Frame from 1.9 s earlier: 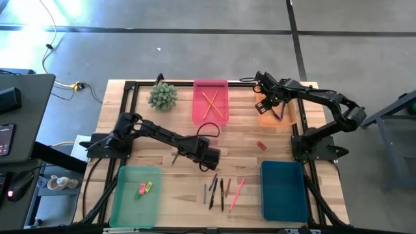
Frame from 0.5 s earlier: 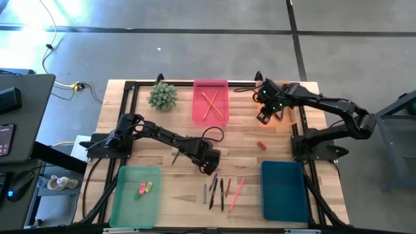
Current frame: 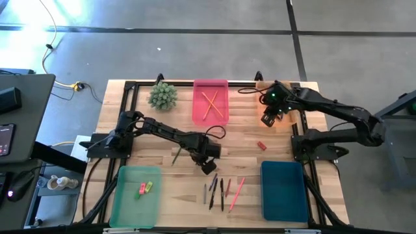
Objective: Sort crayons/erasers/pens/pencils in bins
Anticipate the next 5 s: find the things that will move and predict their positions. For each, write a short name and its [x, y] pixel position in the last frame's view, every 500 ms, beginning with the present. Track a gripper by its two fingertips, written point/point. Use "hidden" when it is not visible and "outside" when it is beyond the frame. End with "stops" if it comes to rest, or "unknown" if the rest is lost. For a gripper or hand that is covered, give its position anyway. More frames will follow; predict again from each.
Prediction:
dark crayon: hidden hidden [231, 151] [246, 138] [252, 127] [253, 123] [253, 120] [253, 120] [257, 126] [268, 140] hidden
robot's left gripper: [200, 161]/[200, 161] [210, 160]/[210, 161] [229, 153]/[230, 153] [246, 141]/[246, 141] [252, 126]/[252, 126] [253, 123]/[253, 123] [253, 123]/[253, 123] [253, 123]/[253, 123] [252, 122]/[252, 124] [248, 126]/[248, 128] [243, 129]/[244, 131]
robot's right gripper: [264, 113]/[267, 109] [263, 118]/[266, 115] [260, 115]/[262, 113] [263, 111]/[263, 109] [261, 105]/[261, 103] [252, 111]/[253, 109] [252, 116]/[253, 114] [252, 116]/[252, 116] [255, 121]/[255, 121] [267, 139]/[267, 138] [273, 152]/[273, 152]

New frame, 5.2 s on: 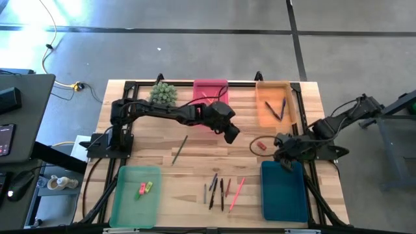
dark crayon: hidden hidden hidden hidden hidden hidden [275, 192] [272, 198] [269, 203] [266, 207] [266, 207]
robot's left gripper: [239, 130]/[239, 131] [210, 135]/[210, 135] [191, 150]/[191, 150] [185, 160]/[185, 160] [179, 168]/[179, 168] [181, 165]/[181, 165] [180, 160]/[183, 164] [176, 152]/[179, 156] [174, 154]/[176, 157] [179, 151]/[182, 153] [177, 150]/[179, 152]
robot's right gripper: [275, 161]/[275, 161] [276, 173]/[276, 173] [275, 179]/[275, 178] [275, 190]/[275, 189] [276, 191]/[277, 191] [276, 191]/[279, 189] [275, 178]/[279, 175] [273, 166]/[277, 162] [274, 162]/[279, 158] stops

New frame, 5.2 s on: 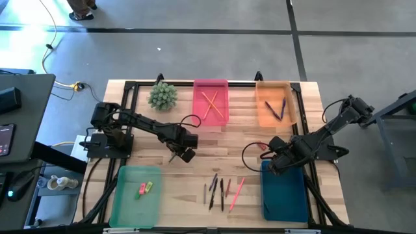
green pencil: [179, 150] [179, 150] [185, 155] [199, 148] [212, 130] [218, 108] [217, 104] [223, 106] stops
orange pencil: [213, 105] [213, 105] [213, 105] [213, 105] [213, 105] [212, 105] [212, 105] [210, 106] [206, 108] stops
robot's left gripper: [176, 150]/[179, 152] [177, 152]/[178, 152] [182, 155]/[182, 155] [192, 154]/[192, 154] [215, 131]/[215, 132] [215, 102]/[215, 102] [211, 99]/[211, 99] [211, 100]/[211, 100] [211, 91]/[213, 93] [204, 88]/[205, 91] [194, 103]/[195, 105]
robot's right gripper: [275, 158]/[280, 154] [273, 149]/[277, 144] [273, 143]/[277, 138] [272, 136]/[276, 131] [273, 132]/[277, 127] [271, 129]/[275, 124] [271, 124]/[277, 122] [269, 129]/[275, 127] [266, 137]/[272, 135] stops

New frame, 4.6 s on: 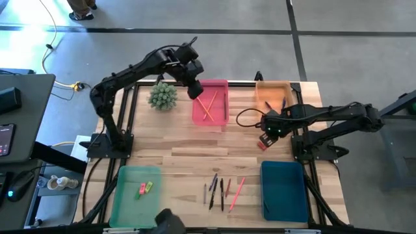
robot's left gripper: [200, 88]/[201, 91] [194, 105]/[195, 108] [194, 113]/[196, 115] [195, 114]/[196, 117] [195, 114]/[196, 117] [194, 114]/[196, 116] [193, 115]/[195, 117] [192, 114]/[194, 116] [188, 104]/[189, 107] [179, 104]/[181, 107] [176, 103]/[179, 108]
robot's right gripper: [269, 137]/[274, 133] [269, 137]/[273, 133] [263, 141]/[267, 138] [259, 143]/[265, 139] [254, 149]/[260, 144] [259, 151]/[265, 146] [260, 149]/[266, 144] [262, 149]/[268, 145] [262, 148]/[264, 147] [260, 148]/[261, 147] [253, 152]/[255, 151]

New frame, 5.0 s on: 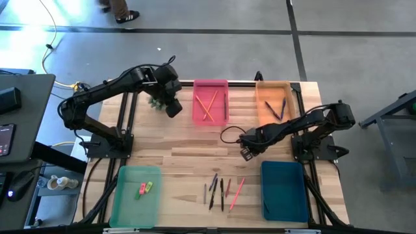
red eraser: hidden hidden hidden [217, 131] [215, 125] [214, 119] [213, 117] [213, 117] hidden hidden hidden
robot's left gripper: [176, 103]/[179, 108] [176, 106]/[180, 111] [178, 118]/[182, 123] [188, 122]/[192, 126] [200, 114]/[205, 117] [208, 116]/[212, 118] [210, 115]/[214, 117] [213, 116]/[213, 116] [213, 116]/[213, 116] [194, 125]/[195, 125] [165, 150]/[165, 150]
robot's right gripper: [253, 152]/[255, 151] [241, 150]/[243, 149] [230, 145]/[231, 144] [221, 136]/[222, 134] [215, 126]/[216, 124] [214, 121]/[215, 119] [214, 119]/[215, 116] [214, 118]/[215, 115] [214, 118]/[216, 114] [218, 125]/[221, 117] [221, 127]/[223, 119]

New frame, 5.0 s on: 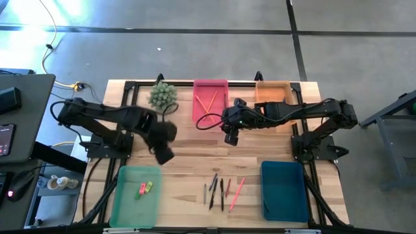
robot's left gripper: [165, 150]/[165, 150] [142, 175]/[142, 175] [139, 194]/[139, 194] [136, 195]/[138, 198] [136, 194]/[140, 200] [140, 200]/[141, 206] [163, 194]/[164, 199] [177, 198]/[177, 202] [172, 206]/[171, 211] [170, 207]/[169, 212] [167, 205]/[166, 210]
robot's right gripper: [221, 127]/[223, 119] [220, 127]/[223, 119] [219, 136]/[221, 128] [220, 162]/[220, 153] [224, 175]/[223, 166] [227, 179]/[225, 170] [240, 188]/[236, 180] [242, 190]/[237, 183] [241, 196]/[236, 189] [242, 197]/[236, 191] [240, 194]/[238, 193]

